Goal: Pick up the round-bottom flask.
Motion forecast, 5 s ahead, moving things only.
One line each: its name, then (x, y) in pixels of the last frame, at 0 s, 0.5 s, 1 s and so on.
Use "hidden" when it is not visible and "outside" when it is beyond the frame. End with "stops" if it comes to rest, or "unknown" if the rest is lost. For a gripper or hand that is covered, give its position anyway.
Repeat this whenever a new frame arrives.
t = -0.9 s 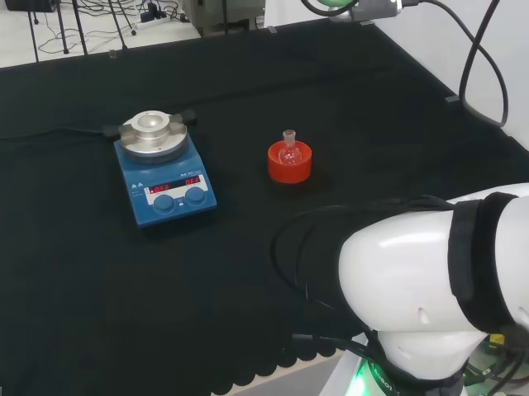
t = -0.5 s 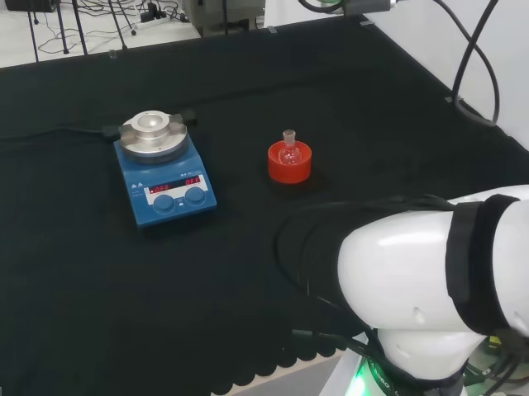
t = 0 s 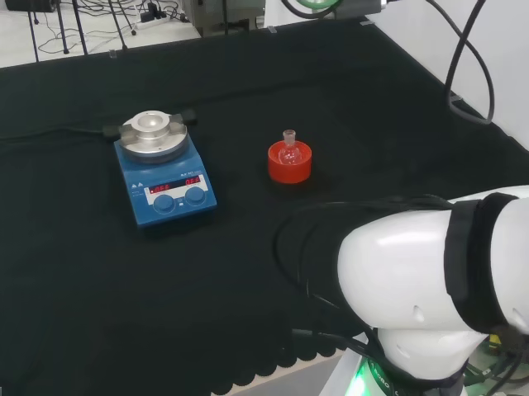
robot's hand: outside outside outside (285, 11) (292, 43) (301, 81) (294, 102) (298, 123) (291, 130) (286, 138) (287, 139)

